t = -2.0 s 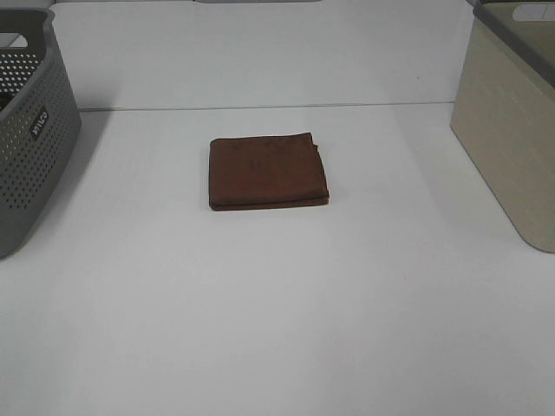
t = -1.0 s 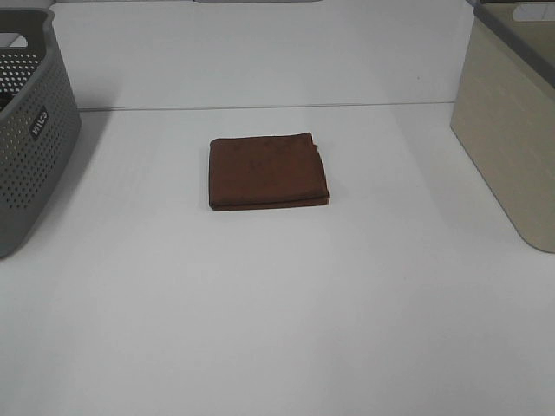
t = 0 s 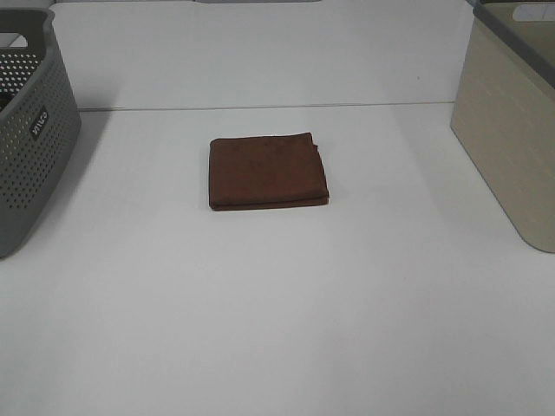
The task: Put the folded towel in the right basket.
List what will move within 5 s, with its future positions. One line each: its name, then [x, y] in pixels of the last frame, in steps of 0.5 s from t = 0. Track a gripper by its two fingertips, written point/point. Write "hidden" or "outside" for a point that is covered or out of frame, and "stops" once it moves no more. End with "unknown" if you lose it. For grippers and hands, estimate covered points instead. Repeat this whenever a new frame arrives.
black gripper: outside outside outside outside outside outside outside outside outside [287, 158]/[326, 171] [293, 153]/[315, 160]

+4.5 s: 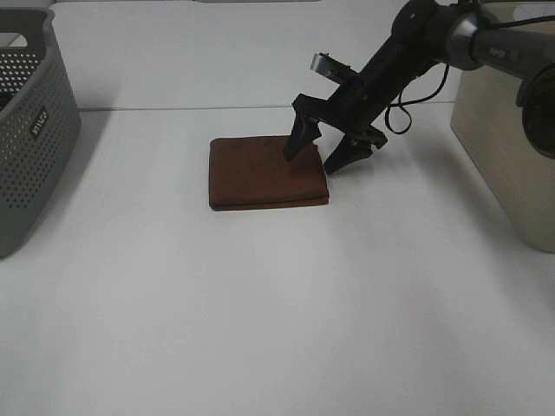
folded brown towel: [267, 172] [270, 169] [273, 165] [327, 70] [412, 12] hidden hidden hidden hidden hidden hidden
black gripper: [287, 159]/[327, 172] [292, 153]/[316, 161] [298, 148]/[305, 150] [327, 43]/[332, 44] outside outside outside outside outside outside outside

